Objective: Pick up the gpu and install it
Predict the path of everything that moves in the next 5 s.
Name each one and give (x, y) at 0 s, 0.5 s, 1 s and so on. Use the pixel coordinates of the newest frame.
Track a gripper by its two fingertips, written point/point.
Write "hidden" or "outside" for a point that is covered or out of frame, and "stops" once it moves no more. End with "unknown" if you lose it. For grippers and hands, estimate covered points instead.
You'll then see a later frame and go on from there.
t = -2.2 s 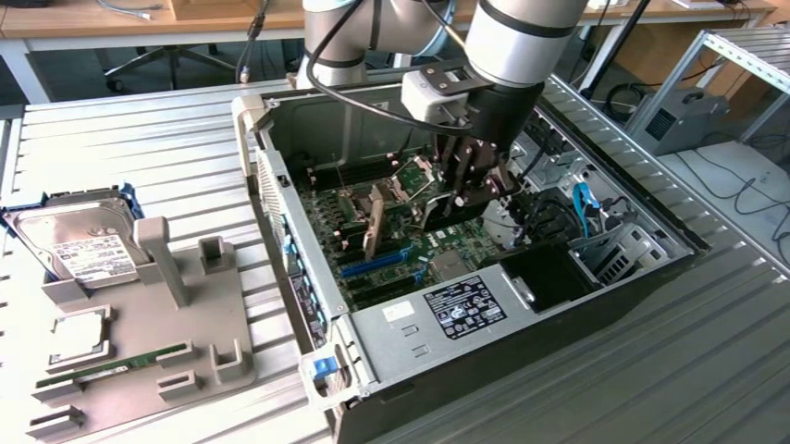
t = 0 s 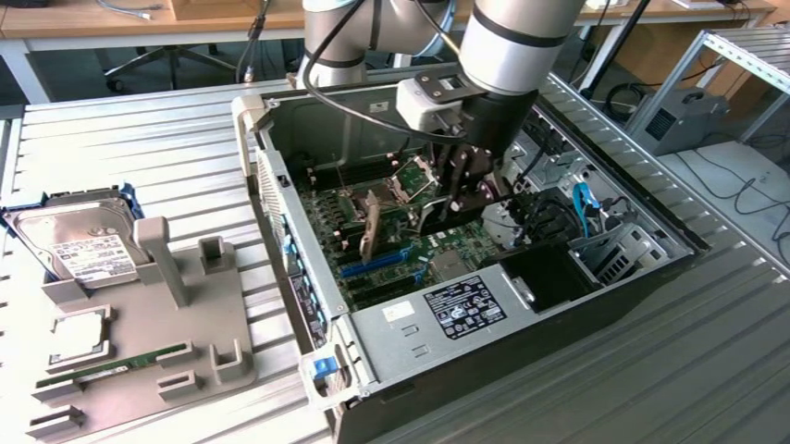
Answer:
black graphics card with metal bracket: (430, 218) (427, 218) (424, 218) (422, 219) (420, 220) stops

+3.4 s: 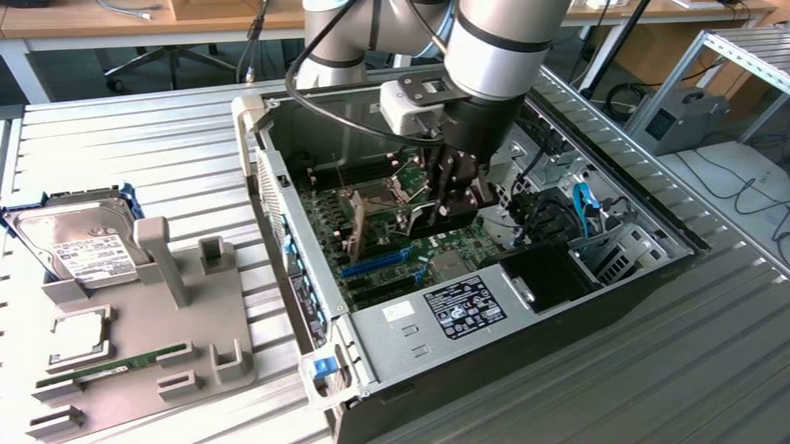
black graphics card with metal bracket: (417, 221) (416, 221) (415, 222) (414, 222) (413, 222) (412, 223) (411, 224) (409, 225) (404, 226) (400, 227) (395, 228)
gripper: (432, 208)/(438, 218) (431, 208)/(437, 219) (430, 209)/(436, 219) (429, 209)/(435, 220) (429, 209)/(435, 220) (428, 210)/(434, 220) (427, 210)/(433, 221) (425, 212)/(431, 222) (424, 212)/(430, 223) (422, 213)/(428, 224) (414, 216)/(420, 226)

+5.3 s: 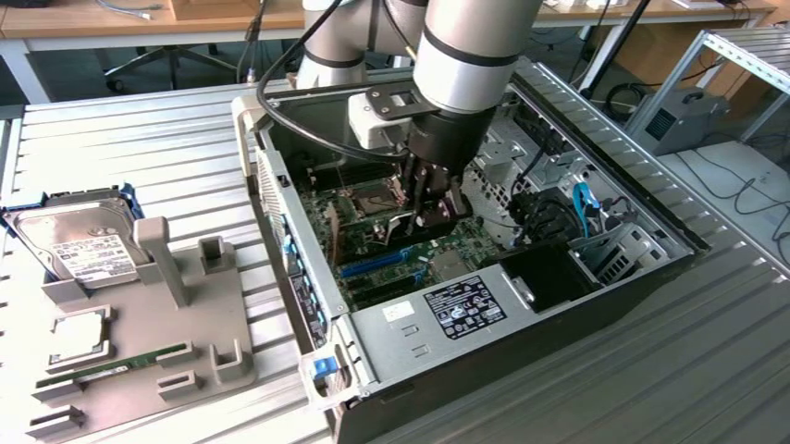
black graphics card with metal bracket: (393, 228) (387, 229) (382, 230) (379, 231) (378, 232) (377, 233) (375, 234) stops
gripper: (411, 217)/(417, 228) (402, 215)/(408, 226) (397, 217)/(403, 227) (395, 218)/(400, 228) (393, 219)/(398, 229) (392, 220)/(397, 231) (390, 222)/(396, 232) stops

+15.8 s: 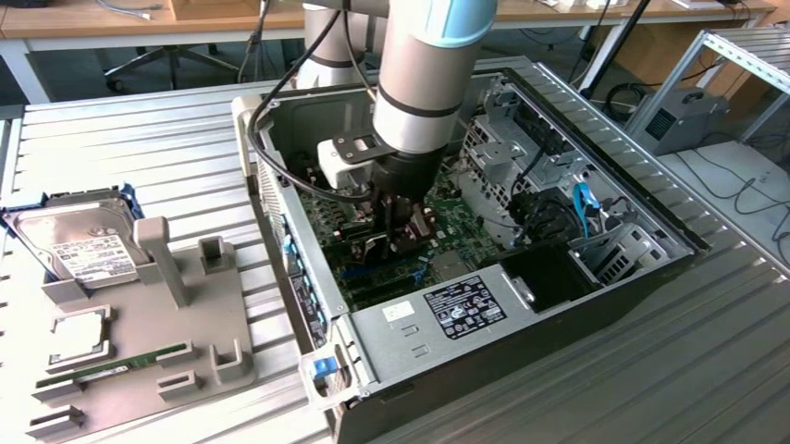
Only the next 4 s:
gripper: (380, 231)/(392, 252) (381, 224)/(394, 246) (384, 213)/(397, 235) (386, 210)/(397, 227) (396, 214)/(400, 220) (399, 216)/(400, 218) (399, 216)/(400, 218) (399, 217)/(399, 217) (390, 220)/(390, 220)

